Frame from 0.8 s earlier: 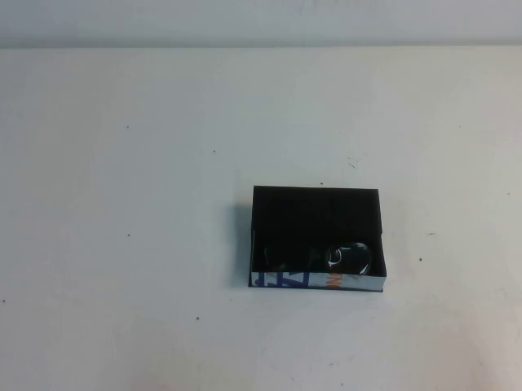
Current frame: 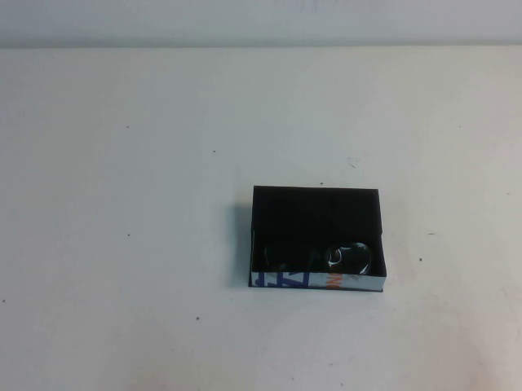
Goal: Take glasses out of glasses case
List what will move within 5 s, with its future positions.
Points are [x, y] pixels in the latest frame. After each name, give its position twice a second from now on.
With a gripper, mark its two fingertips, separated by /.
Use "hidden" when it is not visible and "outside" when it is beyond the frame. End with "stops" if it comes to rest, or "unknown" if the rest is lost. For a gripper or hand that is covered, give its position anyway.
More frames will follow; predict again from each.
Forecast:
black-framed glasses: [318, 258] [318, 258] [318, 258] [318, 258] [318, 258] [318, 258] [320, 266] [321, 268] [321, 268] [333, 266] [392, 259]
black robot gripper: outside outside outside outside outside [431, 220]/[468, 244] [386, 235]/[411, 253] [333, 266]/[357, 274] [319, 274]/[341, 283] [328, 273]/[347, 284] [388, 260]/[405, 268]

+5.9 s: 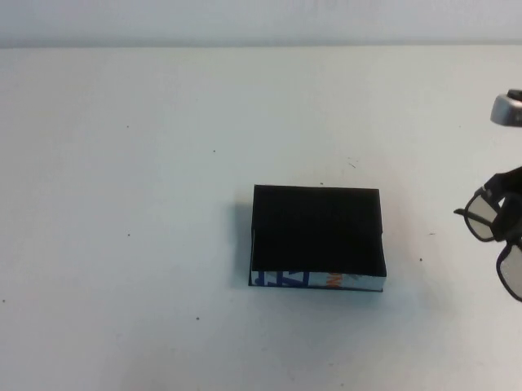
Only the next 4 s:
black-framed glasses: [500, 244] [472, 265] [455, 271] stops
black robot gripper: [497, 236]/[509, 240] [466, 248]/[476, 254] [456, 239]/[465, 247] [458, 220]/[474, 227] outside outside outside outside outside

